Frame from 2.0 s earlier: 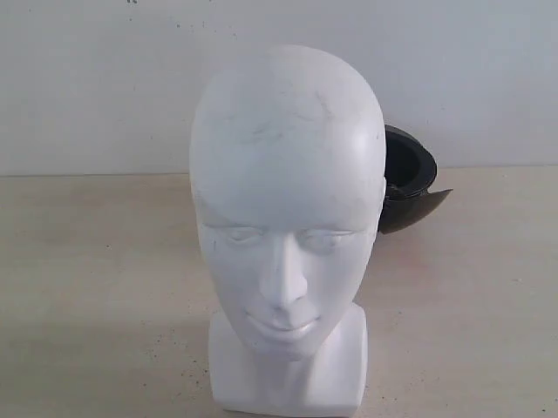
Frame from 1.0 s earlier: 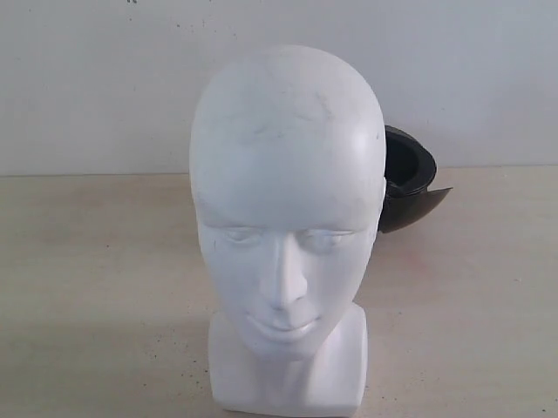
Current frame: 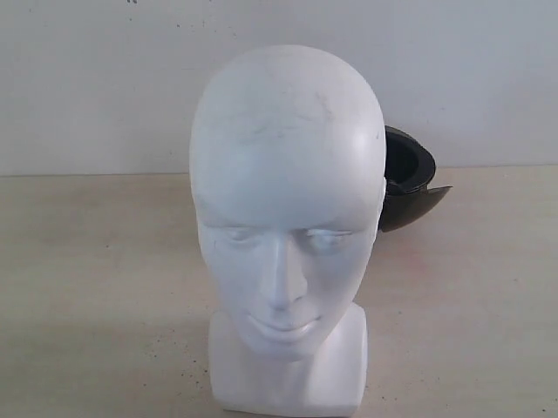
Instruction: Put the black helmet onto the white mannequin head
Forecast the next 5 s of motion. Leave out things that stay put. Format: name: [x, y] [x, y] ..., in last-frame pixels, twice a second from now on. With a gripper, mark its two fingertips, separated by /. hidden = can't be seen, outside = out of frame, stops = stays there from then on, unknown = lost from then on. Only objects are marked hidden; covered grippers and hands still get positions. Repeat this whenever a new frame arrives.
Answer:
black helmet with tinted visor: [373, 185] [373, 185] [373, 185] [373, 185] [373, 185] [373, 185] [373, 185] [373, 184] [378, 187] [409, 219] [441, 250]
right gripper: outside outside outside [460, 143]/[468, 157] [428, 120]/[434, 145] [403, 114]/[415, 144] [392, 127]/[408, 163] [387, 136]/[402, 177] [397, 139]/[407, 172] [444, 165]/[453, 198] [490, 192]/[498, 223]

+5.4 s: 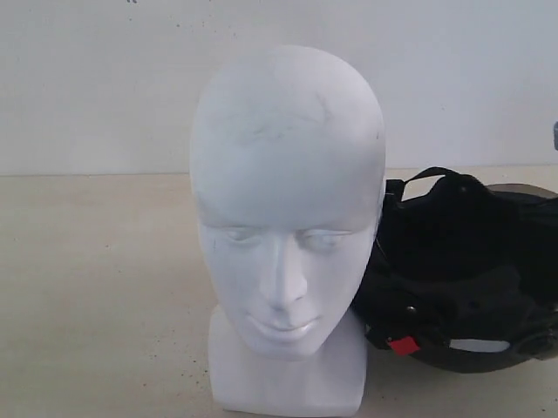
black helmet with tinted visor: [466, 275] [470, 283] [474, 291] [482, 297] [483, 297] [484, 298] [483, 297] [483, 297] [483, 297] [483, 297] [536, 277]
right gripper: [527, 213]/[534, 244] [531, 231]/[538, 266] [535, 249]/[542, 287] [534, 233]/[546, 278] [532, 214]/[549, 243] outside outside outside [527, 340]/[545, 348] [497, 327]/[506, 348] [484, 231]/[488, 253]

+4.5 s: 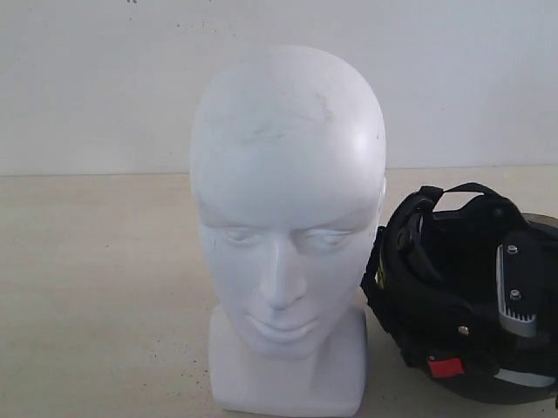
black helmet with tinted visor: [483, 297] [536, 277] [536, 275] [548, 198] hidden hidden hidden hidden hidden hidden hidden
right gripper: [497, 327]/[506, 348] [484, 231]/[488, 253] [482, 209]/[485, 232] [518, 128]/[519, 154] outside outside outside outside outside outside outside

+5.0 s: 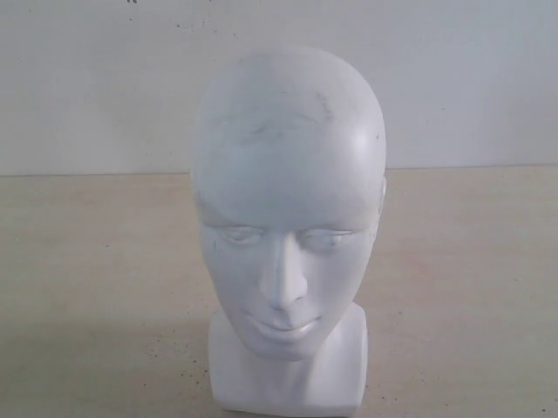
black helmet with tinted visor: hidden hidden [260, 4] [192, 4] [156, 4] [141, 9] [144, 22] [147, 34] [147, 37] [149, 50] [159, 52]

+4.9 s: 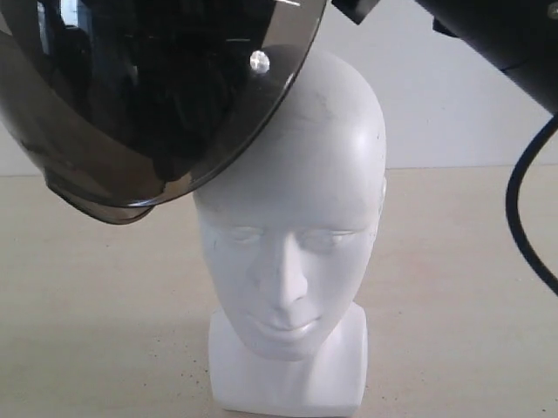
black helmet with tinted visor: [157, 48] [169, 67] [182, 87] [197, 104] [218, 108] [224, 127] [231, 150] [246, 168] [258, 179] [268, 175] [272, 173]
right gripper: outside outside outside [333, 13]/[324, 39] [360, 13]/[351, 39] [366, 13]/[362, 41] [375, 18]/[375, 46] [402, 42]/[398, 67] [431, 64]/[422, 88] [447, 86]/[431, 103] [450, 95]/[432, 109]
left gripper: outside outside outside outside outside outside outside outside [339, 4]/[327, 2] [338, 2]/[324, 0] [297, 2]/[286, 0]

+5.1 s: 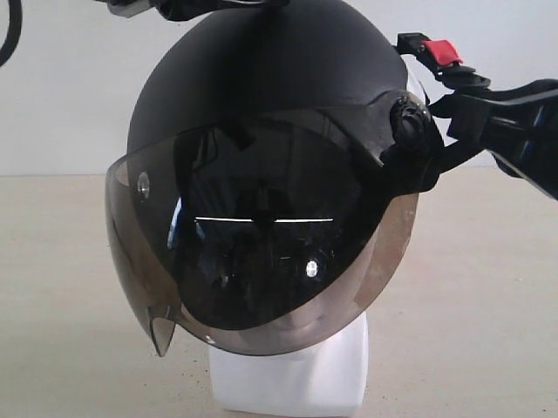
right gripper: [450, 96]/[432, 110] [449, 80]/[431, 104] [444, 54]/[430, 93] [441, 40]/[430, 85] [493, 2]/[536, 33] outside outside outside outside [468, 54]/[516, 61] [466, 63]/[513, 70]
left gripper: [288, 3]/[277, 0] [283, 1]/[272, 0] [282, 0]/[270, 0] [283, 0]/[270, 0] [292, 1]/[279, 0] [292, 1]/[279, 0] [293, 1]/[280, 0] [295, 1]/[282, 0] [306, 3]/[294, 0] [330, 9]/[323, 3] [331, 10]/[324, 3]

